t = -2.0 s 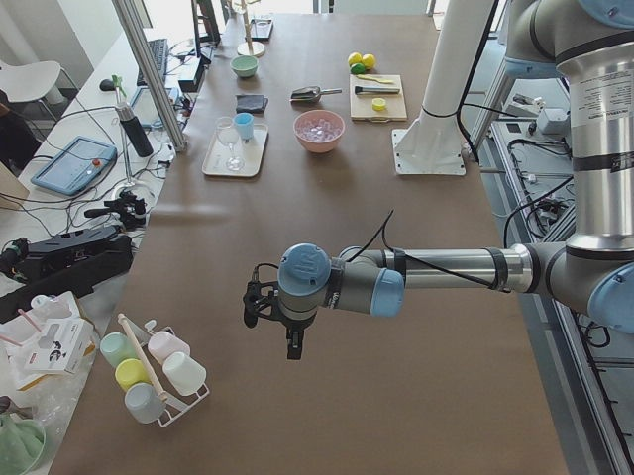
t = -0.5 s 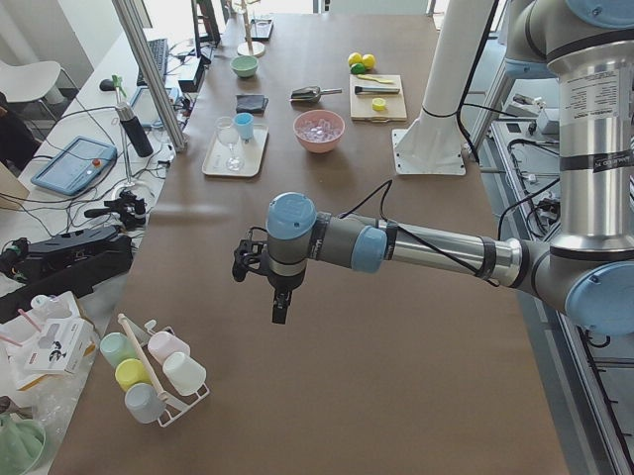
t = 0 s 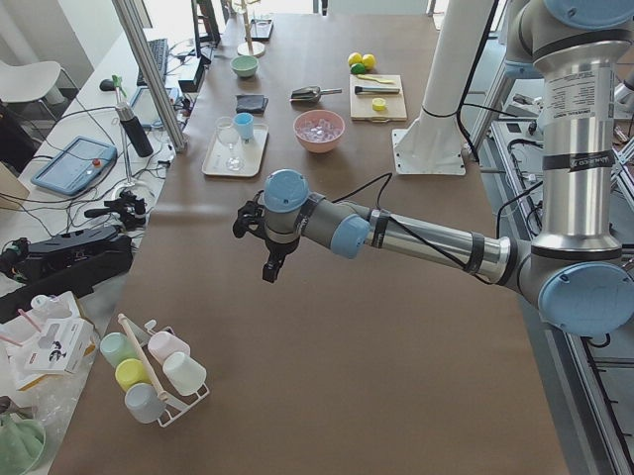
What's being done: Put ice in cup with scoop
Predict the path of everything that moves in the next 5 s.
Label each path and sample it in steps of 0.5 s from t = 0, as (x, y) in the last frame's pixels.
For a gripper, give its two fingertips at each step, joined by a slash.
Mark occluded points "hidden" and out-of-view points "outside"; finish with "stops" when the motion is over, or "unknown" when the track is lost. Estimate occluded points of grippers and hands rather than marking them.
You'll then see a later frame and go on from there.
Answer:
robot's left gripper: (273, 277)/(287, 248) (270, 258)/(290, 234) (268, 235)/(293, 219) (275, 196)/(301, 186) (289, 180)/(314, 173) (303, 165)/(327, 161) (311, 159)/(334, 157) (317, 158)/(340, 155) (316, 155)/(339, 153) stops
robot's right gripper: (326, 17)/(325, 9) (319, 40)/(319, 32) (322, 68)/(322, 59) (331, 86)/(331, 76) (335, 93)/(335, 82) (336, 96)/(336, 85) (335, 98)/(335, 88) (334, 99)/(334, 90) stops

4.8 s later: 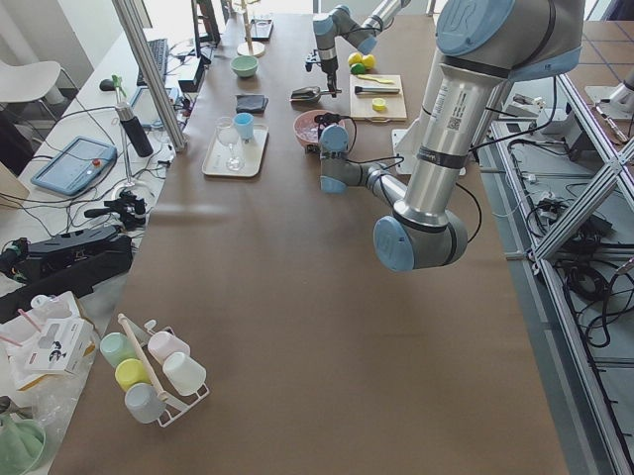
metal scoop: (310, 94) (312, 93) (310, 83) (307, 72) (304, 61) (306, 59) (308, 57) (316, 64) (327, 77) (331, 87) (334, 95)
robot's right gripper: (335, 98)/(335, 93) (336, 96)/(336, 94) (337, 81)/(336, 79) (327, 57)/(325, 55) (328, 52)/(325, 51) (331, 44)/(328, 42) (329, 38)/(325, 36) (337, 41)/(333, 39) (347, 50)/(343, 49) (345, 59)/(341, 57) (348, 62)/(343, 61)

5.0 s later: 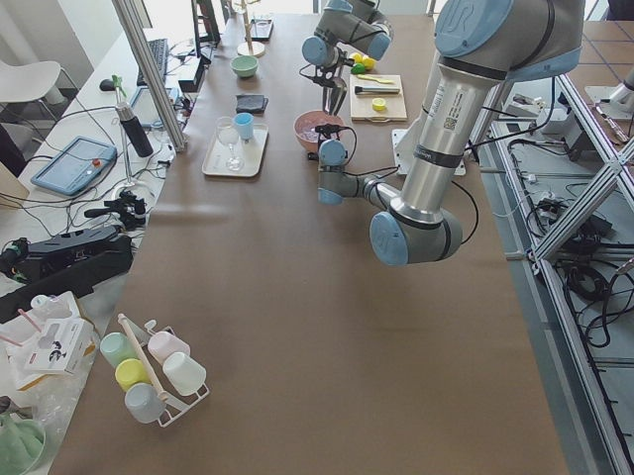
metal scoop: (334, 96) (333, 100) (332, 104) (331, 108) (326, 114) stops
robot's right gripper: (348, 62)/(344, 61) (348, 63)/(343, 62) (346, 67)/(341, 66) (342, 74)/(338, 73) (339, 82)/(334, 80) (337, 88)/(333, 86) (338, 87)/(333, 86) (337, 91)/(332, 89) (336, 95)/(331, 93) stops

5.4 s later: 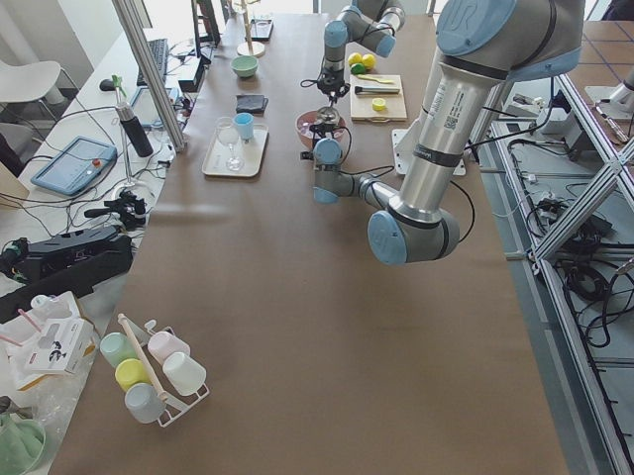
metal scoop: (328, 116) (330, 114) (333, 112) (327, 107) (319, 102) (312, 96) (302, 90) (291, 83) (282, 79) (274, 78) (268, 87)
robot's right gripper: (336, 102)/(331, 101) (337, 101)/(333, 100) (340, 100)/(336, 99) (342, 100)/(337, 99) (339, 94)/(334, 94) (333, 88)/(329, 87) (319, 79)/(317, 77) (316, 79)/(315, 77) (315, 78)/(314, 76) (306, 77)/(305, 75) (296, 85)/(296, 82)

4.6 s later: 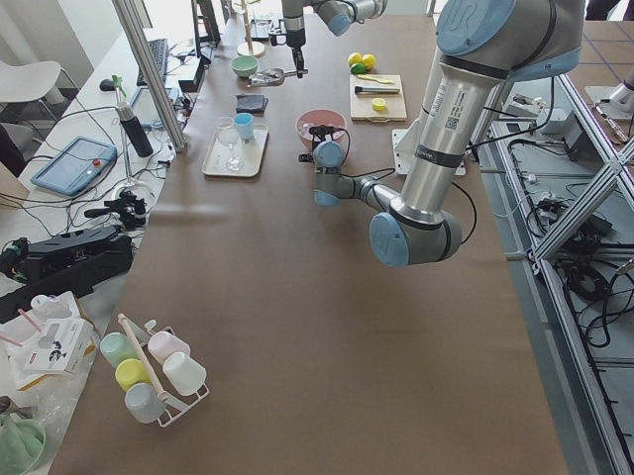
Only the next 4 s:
metal scoop: (271, 77) (267, 91) (263, 103) stops
robot's left gripper: (305, 159)/(328, 158) (305, 159)/(327, 159) (305, 160)/(327, 159) (304, 159)/(326, 159) (304, 159)/(326, 159) (304, 160)/(326, 159) (306, 159)/(329, 158) (304, 162)/(328, 161) (304, 178)/(329, 174)
robot's right gripper: (302, 77)/(301, 75) (296, 89)/(296, 87) (294, 98)/(294, 95) (292, 95)/(292, 92) stops

